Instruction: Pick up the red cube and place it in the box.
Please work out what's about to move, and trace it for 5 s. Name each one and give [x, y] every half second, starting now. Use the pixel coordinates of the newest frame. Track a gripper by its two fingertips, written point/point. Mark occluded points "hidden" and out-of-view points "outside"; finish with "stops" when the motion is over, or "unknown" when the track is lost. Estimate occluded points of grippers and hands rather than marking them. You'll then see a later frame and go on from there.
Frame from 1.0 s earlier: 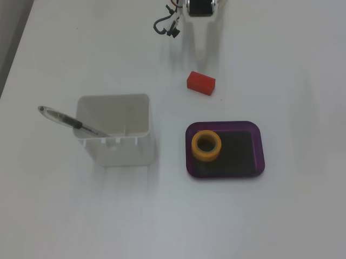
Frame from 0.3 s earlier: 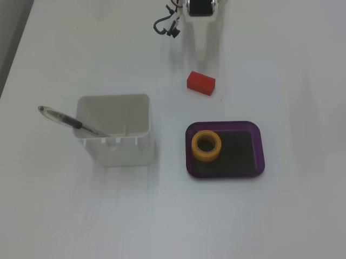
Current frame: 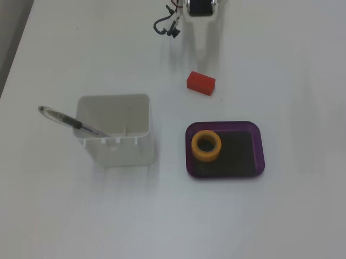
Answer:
red cube: [201, 83] [201, 83] [201, 83] [201, 83] [201, 83] [201, 83] [207, 81] [238, 71] [261, 92] [243, 136] [241, 138]
white robot gripper: [200, 59]/[201, 56] [200, 51]/[201, 57] [199, 39]/[202, 37] [191, 77]/[199, 68] [195, 87]/[200, 76] [201, 91]/[202, 79] [214, 91]/[210, 79] [253, 79]/[243, 68] [280, 100]/[266, 89] [262, 146]/[249, 134] [258, 147]/[246, 135]

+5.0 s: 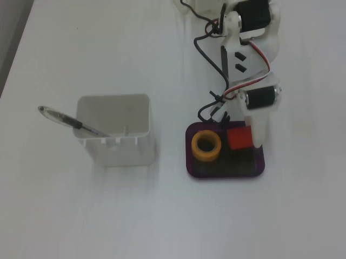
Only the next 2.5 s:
red cube: [241, 138] [242, 146] [242, 158] stops
white robot gripper: [258, 147]/[246, 135] [258, 148]/[245, 135] [259, 139]/[248, 123] [238, 114]/[230, 102] [216, 89]/[213, 81] [195, 64]/[196, 60]

